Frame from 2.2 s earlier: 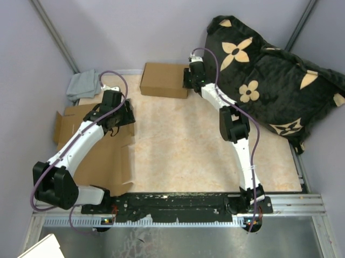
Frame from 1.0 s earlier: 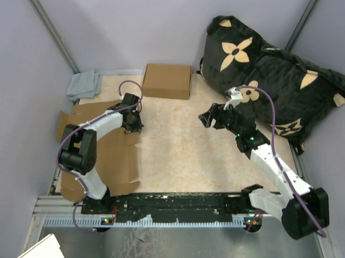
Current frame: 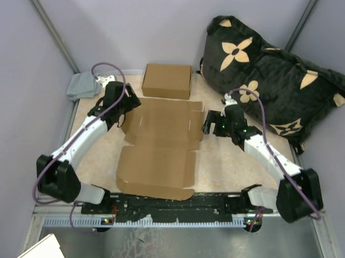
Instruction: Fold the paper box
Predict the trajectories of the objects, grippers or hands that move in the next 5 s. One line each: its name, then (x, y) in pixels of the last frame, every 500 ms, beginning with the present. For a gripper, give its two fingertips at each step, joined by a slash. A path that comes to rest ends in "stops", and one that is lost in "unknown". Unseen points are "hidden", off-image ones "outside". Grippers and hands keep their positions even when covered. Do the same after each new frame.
unfolded cardboard box: (161, 146) (161, 146) (163, 145) (171, 144) (171, 144) (170, 144) (169, 145) (167, 146) (168, 148) stops
robot's left gripper: (125, 107)/(139, 100) (124, 123)/(136, 119) (122, 132)/(122, 132) (122, 135)/(122, 135) (124, 120)/(132, 116) (128, 127)/(129, 127) (122, 120)/(131, 116) (124, 126)/(124, 126) (118, 132)/(127, 128) (129, 146)/(136, 142) (133, 147)/(140, 144)
robot's right gripper: (203, 128)/(218, 130) (201, 126)/(210, 127) (207, 128)/(209, 128) (213, 125)/(214, 125) (211, 127)/(212, 127) (210, 127)/(212, 127) (209, 128)/(211, 128) (209, 127)/(211, 127) (206, 120)/(218, 121) (199, 145)/(209, 145) (195, 143)/(205, 143)

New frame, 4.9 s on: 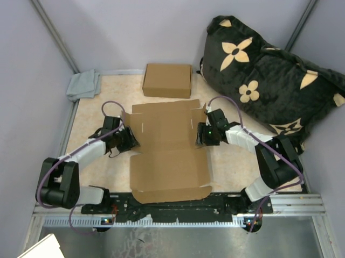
robot's left gripper: (132, 148)/(139, 145) (143, 140)/(150, 137) (149, 143)/(156, 141) (147, 136)/(156, 133) (132, 101)/(141, 97) (128, 100)/(137, 96) (130, 104)/(138, 101) (128, 108)/(136, 105) (132, 108)/(139, 105) (136, 107)/(142, 103) (142, 104)/(147, 101)
robot's right gripper: (196, 144)/(206, 144) (189, 139)/(198, 138) (180, 144)/(189, 143) (179, 137)/(189, 136) (181, 90)/(192, 90) (187, 100)/(197, 100) (188, 100)/(198, 100) (186, 100)/(196, 101) (183, 102)/(192, 102) (182, 105)/(191, 105) (182, 105)/(191, 106)

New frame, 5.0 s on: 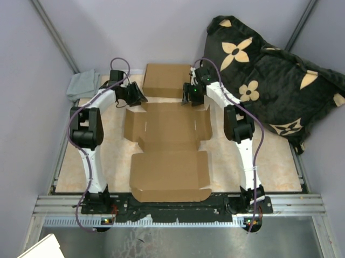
robot's left gripper: (142, 104)/(147, 101) (141, 106)/(141, 106) (140, 105)/(140, 105) (140, 107)/(140, 107) (140, 107)/(140, 107) (139, 107)/(139, 107) (146, 107)/(146, 107) (145, 107)/(145, 107) (145, 107)/(145, 107) (145, 107)/(145, 107) (149, 105)/(150, 104)
robot's right gripper: (182, 105)/(191, 106) (188, 102)/(199, 103) (192, 101)/(204, 102) (190, 104)/(201, 104) (189, 105)/(198, 105) (186, 104)/(194, 104) (175, 104)/(184, 104) (194, 103)/(204, 103) (195, 106)/(204, 107) (187, 106)/(196, 107) (182, 106)/(191, 106)

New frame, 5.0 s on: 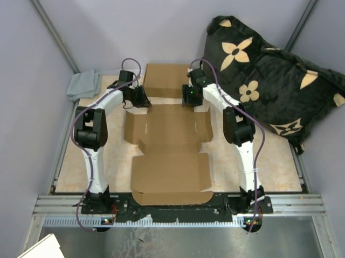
unfolded cardboard box: (170, 152) (169, 150) (169, 150) (169, 150) (170, 150) (172, 153) (174, 155) (175, 157) (172, 153) (171, 151) (169, 154)
robot's left gripper: (149, 106)/(151, 105) (151, 108)/(153, 107) (146, 109)/(149, 108) (141, 101)/(144, 101) (142, 101)/(145, 100) (142, 103)/(143, 103) (138, 102)/(138, 102) (143, 109)/(143, 109) (139, 105)/(139, 105) (141, 105)/(141, 105) (137, 100)/(144, 101)
robot's right gripper: (182, 107)/(191, 107) (181, 108)/(190, 108) (184, 108)/(194, 107) (188, 102)/(195, 102) (192, 105)/(193, 105) (193, 102)/(193, 102) (191, 95)/(201, 94) (200, 101)/(211, 99) (203, 107)/(214, 105) (205, 108)/(205, 108) (205, 113)/(205, 113)

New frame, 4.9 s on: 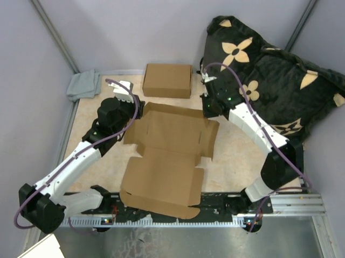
unfolded cardboard box: (168, 156) (178, 137) (178, 138) (177, 135) (175, 137) (175, 137) (174, 139) (174, 136) (169, 131) stops
robot's left gripper: (137, 100)/(144, 101) (137, 102)/(144, 104) (137, 114)/(142, 114) (140, 126)/(145, 127) (135, 123)/(140, 123) (137, 124)/(140, 124) (137, 120)/(137, 120) (139, 110)/(139, 110) (135, 106)/(135, 106) (136, 103)/(136, 103) (137, 103)/(137, 103)
robot's right gripper: (205, 114)/(205, 114) (205, 97)/(205, 97) (203, 103)/(203, 103) (198, 95)/(198, 95) (196, 98)/(196, 98) (195, 98)/(195, 98) (189, 102)/(198, 101) (213, 92)/(223, 93) (215, 103)/(221, 102) (211, 105)/(216, 104) (202, 110)/(204, 108)

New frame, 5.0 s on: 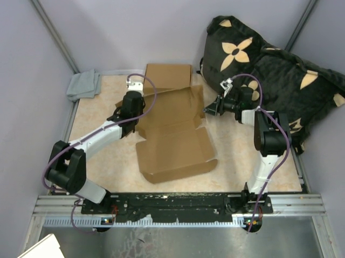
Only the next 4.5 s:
unfolded cardboard box: (171, 131) (170, 132) (168, 127) (168, 127) (168, 129) (170, 132) (172, 136) (174, 140) (174, 142) (174, 143)
robot's left gripper: (136, 104)/(136, 104) (134, 106)/(134, 106) (136, 99)/(136, 99) (139, 99)/(139, 99) (141, 99)/(141, 99) (143, 105)/(143, 105) (143, 112)/(143, 112) (143, 115)/(143, 115) (145, 117)/(145, 117) (146, 120)/(146, 120)
robot's right gripper: (201, 110)/(204, 108) (203, 110)/(205, 108) (212, 101)/(216, 99) (211, 103)/(215, 101) (207, 106)/(207, 103) (202, 114)/(202, 113) (196, 113)/(199, 111) (191, 123)/(198, 119) (198, 126)/(208, 122) (201, 130)/(212, 126)

